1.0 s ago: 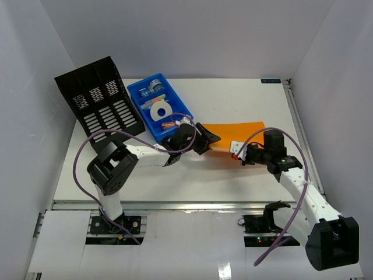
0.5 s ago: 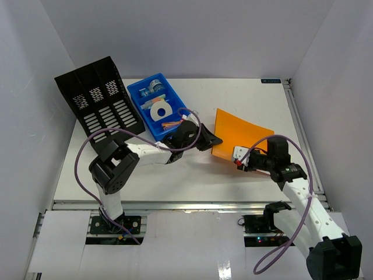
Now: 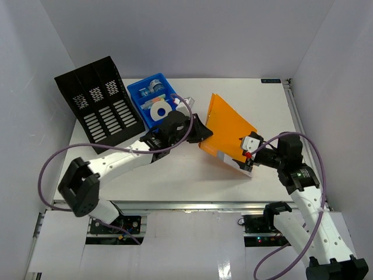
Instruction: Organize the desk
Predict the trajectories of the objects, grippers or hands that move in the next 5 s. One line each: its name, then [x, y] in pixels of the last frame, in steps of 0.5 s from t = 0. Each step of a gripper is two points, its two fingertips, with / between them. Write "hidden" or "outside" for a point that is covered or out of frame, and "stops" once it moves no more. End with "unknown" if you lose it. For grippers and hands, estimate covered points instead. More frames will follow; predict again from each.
orange folder: [228, 133] [190, 106] [141, 93] [109, 77] [108, 76] [117, 86] stops
robot's left gripper: [210, 132]/[212, 132] [174, 111]/[176, 111] [126, 98]/[130, 97] [107, 86]/[110, 85] [104, 66]/[107, 66] [113, 75]/[116, 75] [105, 73]/[108, 72] [109, 72]/[112, 71] [111, 85]/[120, 83] [100, 75]/[122, 69] [139, 107]/[153, 111]
robot's right gripper: [232, 159]/[239, 139] [232, 158]/[241, 138] [230, 164]/[238, 144] [230, 164]/[238, 144] [231, 163]/[239, 143] [231, 163]/[239, 143] [231, 163]/[239, 143] [230, 163]/[239, 144] [231, 163]/[239, 144] [234, 161]/[244, 143] [245, 148]/[261, 137]

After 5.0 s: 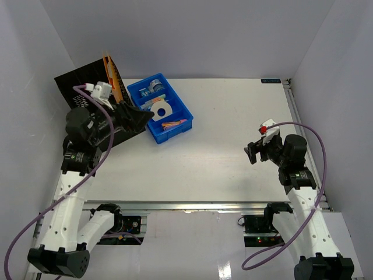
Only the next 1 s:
robot's left gripper: [139, 108]/[153, 112] [154, 148]/[163, 157] [151, 146]/[162, 157]
robot's right gripper: [245, 148]/[261, 137] [251, 138]/[269, 133] [254, 142]/[274, 140]

